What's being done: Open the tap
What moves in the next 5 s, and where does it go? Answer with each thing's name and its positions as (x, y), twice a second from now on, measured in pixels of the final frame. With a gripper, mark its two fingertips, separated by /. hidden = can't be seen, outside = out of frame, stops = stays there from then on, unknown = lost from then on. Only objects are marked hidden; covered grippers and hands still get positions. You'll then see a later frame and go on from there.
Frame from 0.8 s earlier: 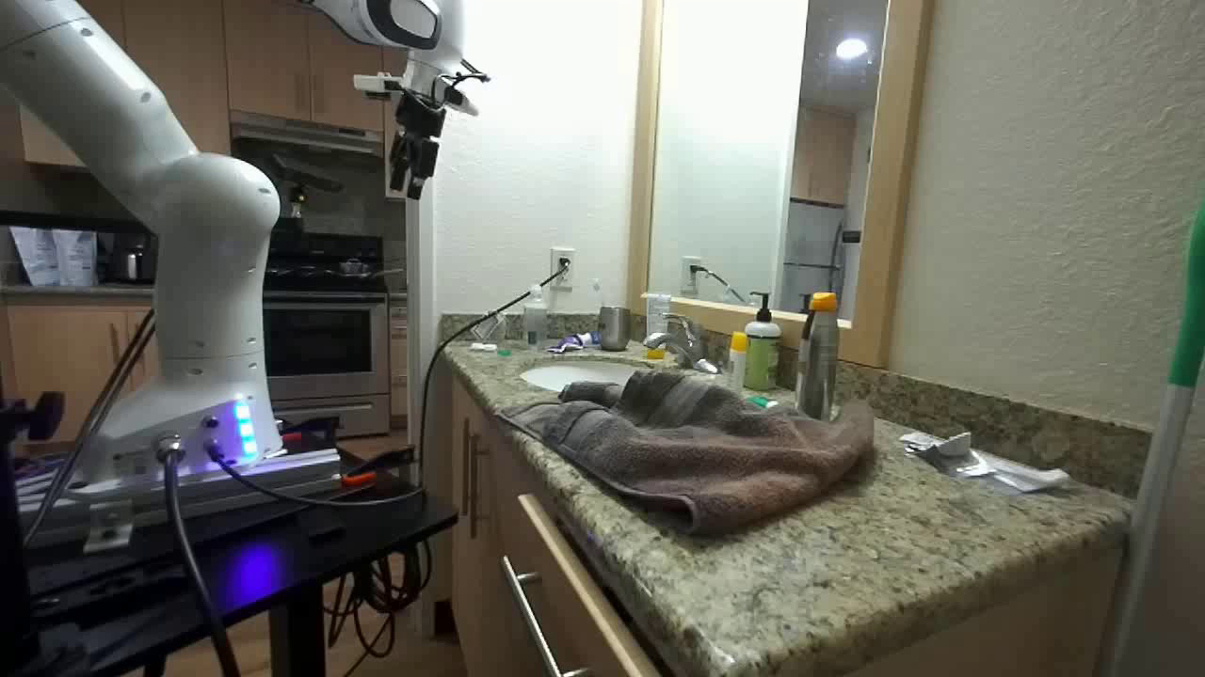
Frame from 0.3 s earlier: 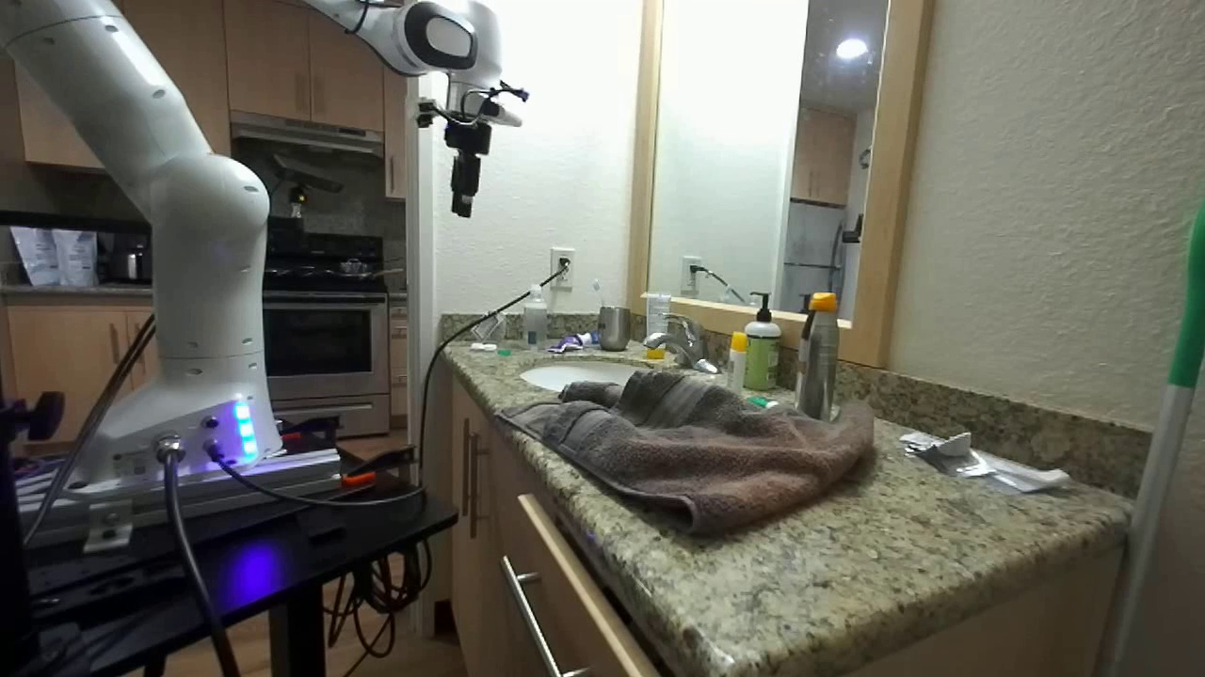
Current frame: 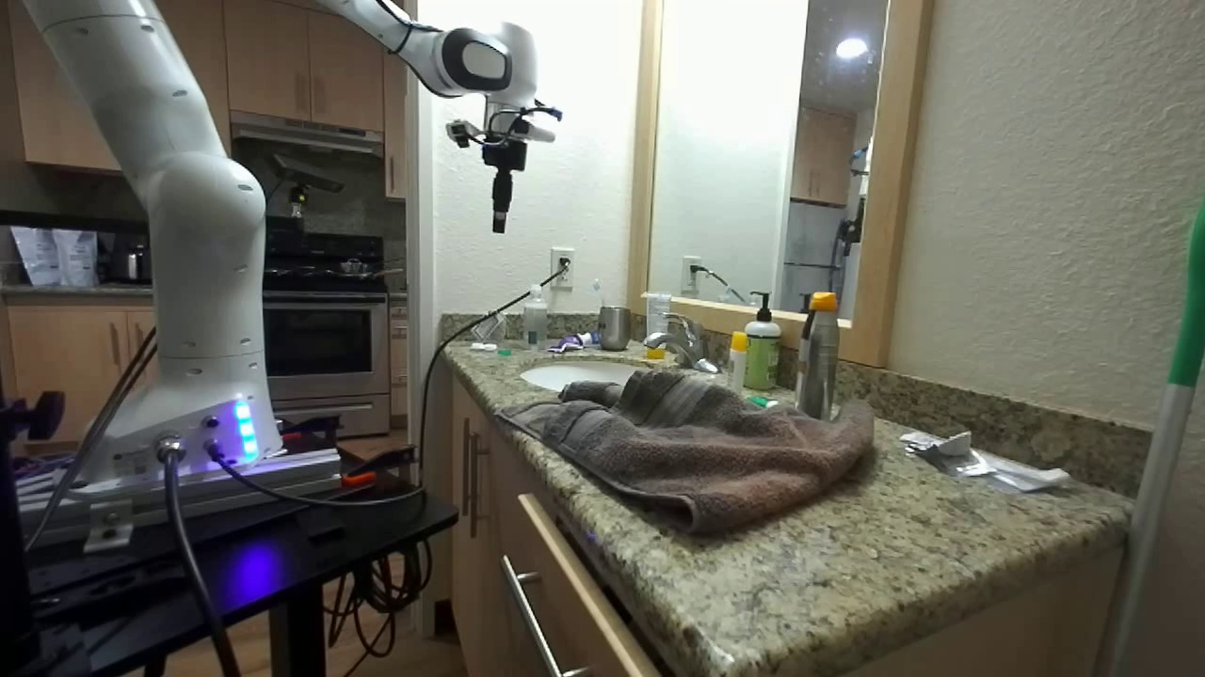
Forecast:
black robot gripper: (497, 231)/(501, 231) (511, 237)/(515, 238) (571, 257)/(579, 256) (619, 276)/(627, 275) (633, 291)/(639, 292) (644, 302)/(651, 304) (654, 310)/(663, 312) (663, 317)/(674, 319) (667, 316)/(677, 317) (669, 310)/(677, 311) (670, 304)/(676, 304)

